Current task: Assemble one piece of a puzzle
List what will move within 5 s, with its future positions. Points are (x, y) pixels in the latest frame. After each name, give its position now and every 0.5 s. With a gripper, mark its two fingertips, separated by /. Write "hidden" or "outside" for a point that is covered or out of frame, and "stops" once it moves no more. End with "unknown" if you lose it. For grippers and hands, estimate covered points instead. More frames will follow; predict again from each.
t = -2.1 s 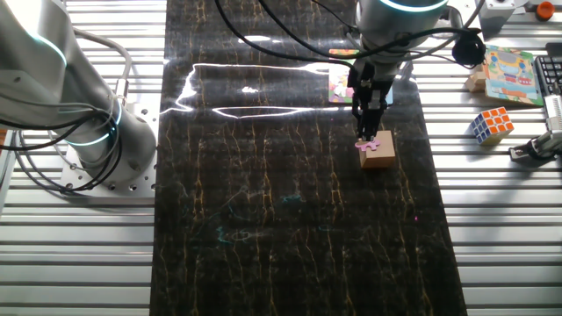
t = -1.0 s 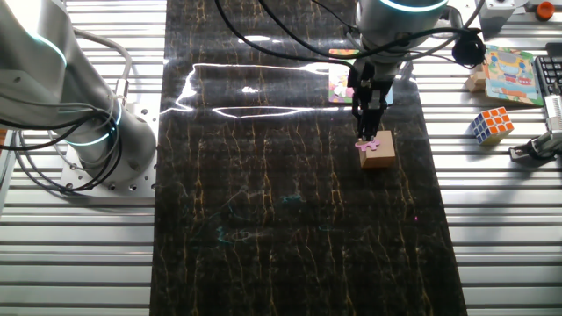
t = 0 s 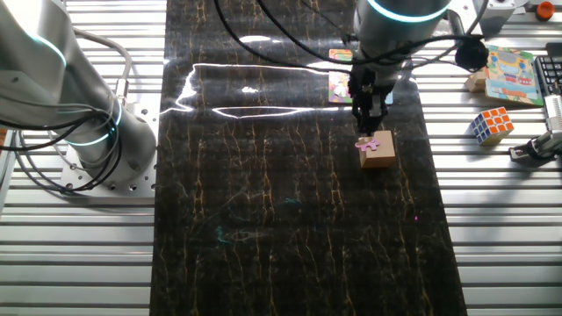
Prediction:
gripper: (355, 94)/(362, 130) (357, 110)/(359, 118) (358, 114)/(358, 114) (369, 125)/(369, 125) (378, 134)/(378, 134) (377, 138)/(377, 138) (375, 136)/(377, 144) (374, 137)/(376, 146) (372, 133)/(377, 150) (372, 134)/(376, 150) (373, 138)/(375, 146)

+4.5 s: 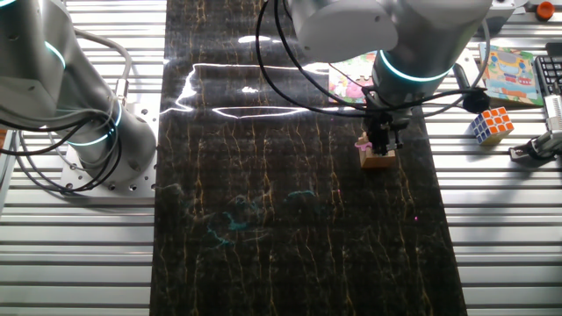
pink puzzle piece: (367, 145) (367, 144) (366, 144) (366, 144) (366, 144) (365, 144) (367, 143) (370, 140) (375, 126) (376, 106) (378, 100)
gripper: (372, 134)/(376, 150) (372, 138)/(375, 146) (371, 134)/(376, 150) (371, 133)/(376, 150) (371, 133)/(376, 150) (371, 136)/(375, 147) (373, 136)/(376, 147) (379, 130)/(382, 141) (382, 115)/(386, 126) (382, 94)/(386, 105) (385, 91)/(388, 102)

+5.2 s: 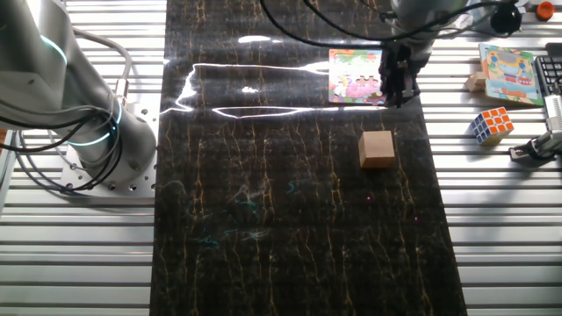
pink puzzle piece: (378, 100) (379, 99) (377, 91) (375, 78) (370, 79) (368, 79) (367, 79) (369, 78) (370, 78) (371, 80) (367, 82)
gripper: (385, 92)/(388, 103) (385, 92)/(389, 103) (384, 84)/(388, 95) (383, 73)/(385, 83) (377, 74)/(379, 84) (376, 73)/(378, 82) (376, 73)/(378, 82) (375, 71)/(377, 80) (378, 72)/(380, 81) (377, 75)/(378, 84) (374, 76)/(375, 85)

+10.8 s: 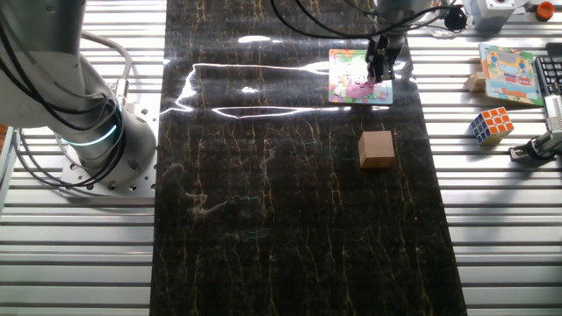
gripper: (371, 78)/(373, 84) (371, 82)/(371, 82) (371, 82)/(371, 82) (370, 81)/(370, 81) (362, 80)/(362, 80) (362, 79)/(362, 79) (363, 80)/(363, 80) (365, 80)/(365, 80) stops

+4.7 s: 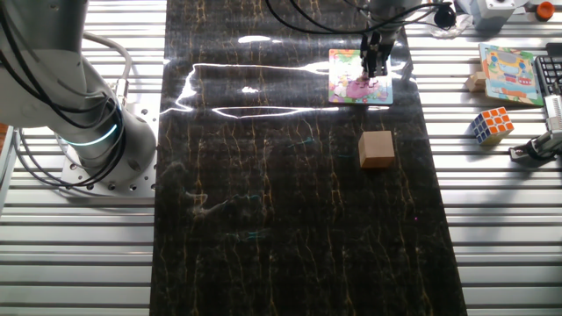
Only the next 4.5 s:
gripper: (366, 77)/(366, 77) (368, 77)/(368, 77) (369, 76)/(369, 76) (360, 76)/(360, 76) stops

